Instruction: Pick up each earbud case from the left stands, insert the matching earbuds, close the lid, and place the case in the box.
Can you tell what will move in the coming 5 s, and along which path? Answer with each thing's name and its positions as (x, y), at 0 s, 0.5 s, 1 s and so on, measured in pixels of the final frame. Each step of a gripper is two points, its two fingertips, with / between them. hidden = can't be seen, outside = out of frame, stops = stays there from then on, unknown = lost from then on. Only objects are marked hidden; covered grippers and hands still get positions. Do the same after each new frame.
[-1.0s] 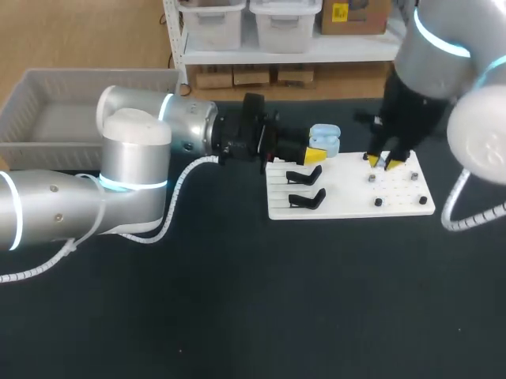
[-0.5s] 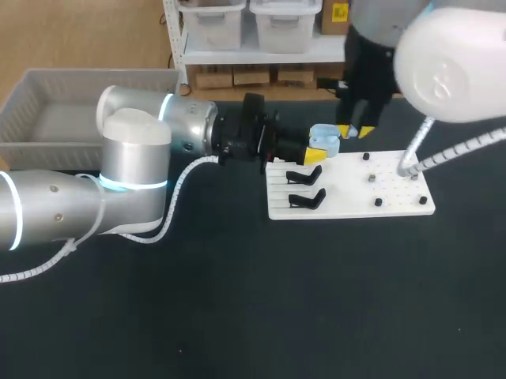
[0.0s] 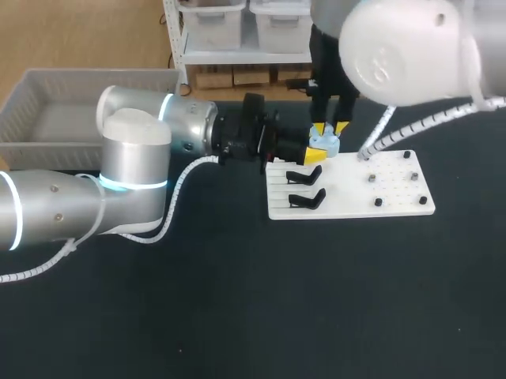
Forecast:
light blue earbud: (328, 132) (325, 133) (325, 133) (324, 133) (322, 133) (320, 133) (319, 133) (319, 137) stops
robot's right gripper: (324, 132)/(334, 132) (321, 135)/(331, 134) (322, 134)/(331, 132) (319, 134)/(329, 133) (317, 136)/(327, 135) (315, 137)/(325, 135) (315, 137)/(325, 135) (314, 138)/(324, 136) (304, 131)/(333, 128) (322, 92)/(371, 106) (332, 118)/(379, 133)

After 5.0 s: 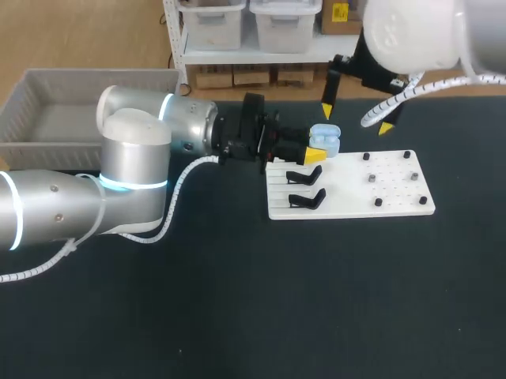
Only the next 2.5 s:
light blue earbud case: (324, 141) (324, 142) (324, 145) (322, 141) (293, 111) (257, 77)
robot's left gripper: (328, 143)/(326, 153) (328, 143)/(326, 153) (327, 143)/(325, 153) (327, 143)/(326, 153) (303, 112)/(302, 121) (215, 59)/(216, 70)
robot's right gripper: (332, 118)/(379, 133) (330, 134)/(379, 146) (330, 137)/(379, 150) (333, 109)/(381, 125) (358, 86)/(407, 110) (363, 88)/(410, 114)

